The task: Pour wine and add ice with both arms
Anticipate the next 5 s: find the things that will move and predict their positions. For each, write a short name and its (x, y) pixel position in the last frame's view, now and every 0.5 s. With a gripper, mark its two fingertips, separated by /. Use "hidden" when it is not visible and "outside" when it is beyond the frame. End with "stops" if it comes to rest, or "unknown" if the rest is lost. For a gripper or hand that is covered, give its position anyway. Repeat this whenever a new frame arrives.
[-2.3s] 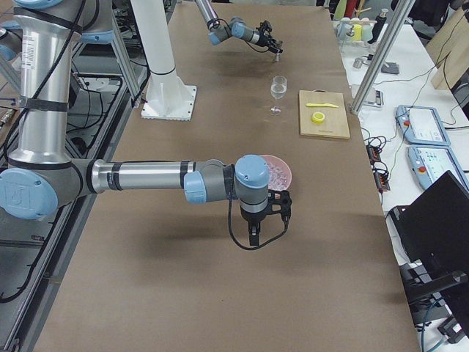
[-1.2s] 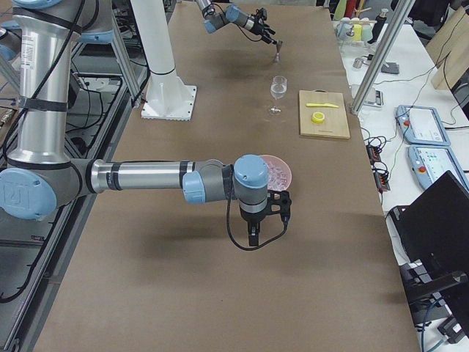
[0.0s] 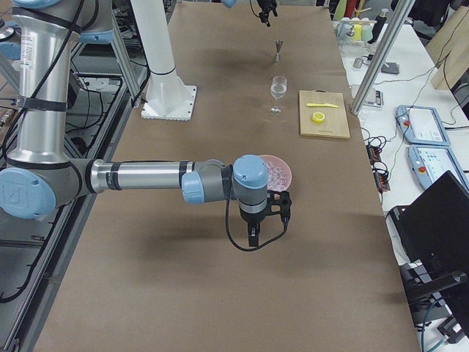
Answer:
robot's left gripper: (274, 19)/(267, 29) (272, 2)/(264, 10) outside outside stops
robot's right gripper: (255, 218)/(255, 243) (255, 218)/(255, 243) (255, 218)/(255, 243) (263, 201)/(265, 225) (268, 171)/(267, 192) (266, 166)/(263, 181) (264, 167)/(263, 182) (265, 172)/(265, 182) (266, 178)/(266, 183) stops

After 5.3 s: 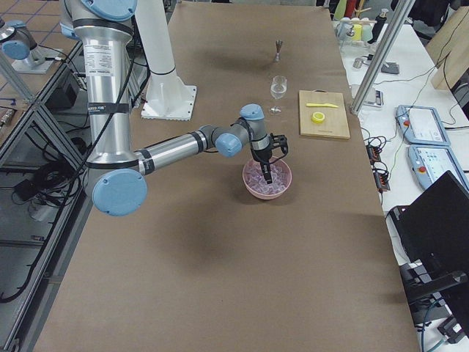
clear ice cube: (270, 183) (273, 176) (279, 158) (285, 126) (281, 101) (278, 83) (278, 78) (278, 81) (278, 91) hidden hidden
robot's right gripper: (269, 177)/(270, 184) (271, 177)/(271, 182) (280, 154)/(281, 159) (287, 120)/(287, 125) (281, 96)/(279, 100) (281, 79)/(279, 82) (281, 76)/(279, 79) (280, 77)/(278, 80) (282, 71)/(277, 81) (282, 73)/(278, 86) (282, 97)/(282, 112)

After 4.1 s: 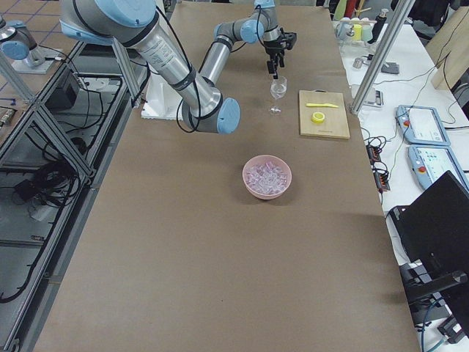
robot's right gripper: (282, 70)/(276, 81) (283, 75)/(279, 88) (282, 102)/(283, 117) (277, 142)/(281, 160) (260, 197)/(263, 220) (236, 231)/(233, 256) (240, 232)/(240, 258) (244, 230)/(246, 256) stops

